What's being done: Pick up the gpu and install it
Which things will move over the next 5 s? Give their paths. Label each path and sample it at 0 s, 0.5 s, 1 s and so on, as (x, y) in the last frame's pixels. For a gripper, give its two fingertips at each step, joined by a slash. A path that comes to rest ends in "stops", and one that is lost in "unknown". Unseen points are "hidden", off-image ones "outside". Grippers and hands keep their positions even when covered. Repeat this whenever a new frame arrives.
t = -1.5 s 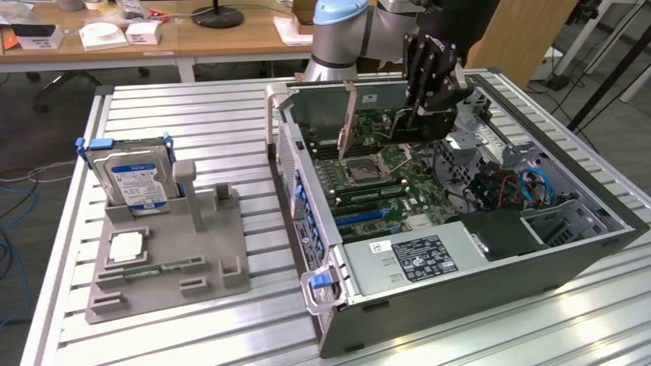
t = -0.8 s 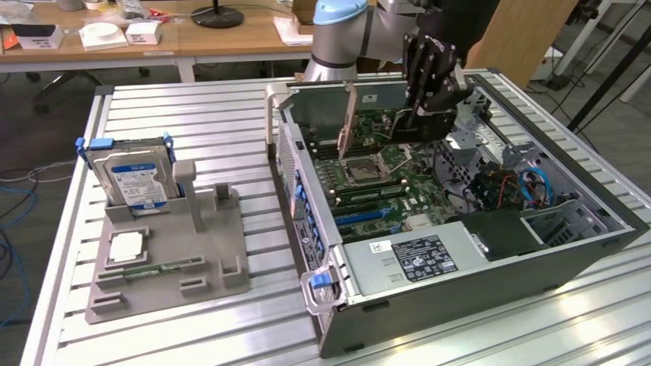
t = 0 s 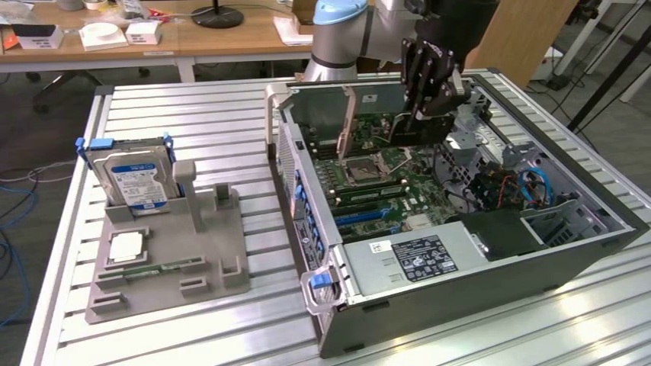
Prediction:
graphics card with metal bracket: (397, 129) (396, 132) (395, 134) (394, 136) (393, 139) (392, 140) (392, 142) stops
gripper: (407, 123)/(412, 131) (406, 126)/(411, 134) (405, 128)/(410, 136) (404, 131)/(409, 138) (404, 133)/(408, 140) (403, 134)/(408, 142) (403, 136)/(407, 143) stops

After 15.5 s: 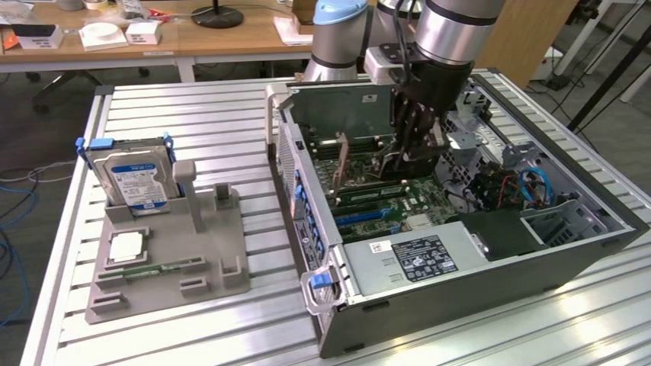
graphics card with metal bracket: (384, 167) (383, 168) (383, 169) (382, 171) (380, 173) (379, 175) (377, 177) stops
gripper: (396, 160)/(400, 168) (396, 161)/(400, 169) (395, 163)/(399, 171) (394, 165)/(398, 172) (392, 166)/(396, 174) (390, 168)/(394, 176) (388, 171)/(391, 179) (386, 173)/(390, 181) stops

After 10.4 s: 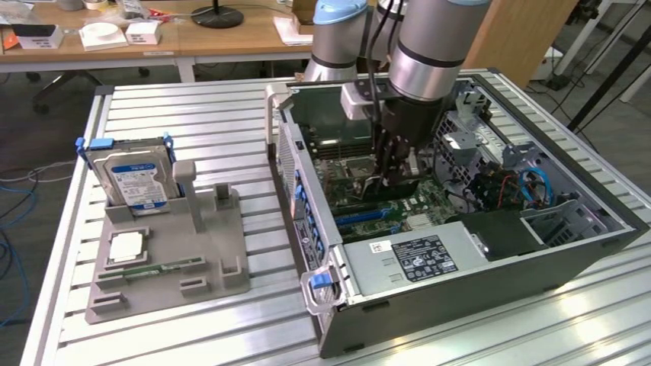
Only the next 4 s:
graphics card with metal bracket: (368, 191) (367, 193) (366, 196) (365, 198) (364, 199) stops
gripper: (378, 183)/(381, 191) (376, 186)/(380, 194) (375, 188)/(379, 196) (374, 190)/(378, 198) (373, 191)/(376, 199) stops

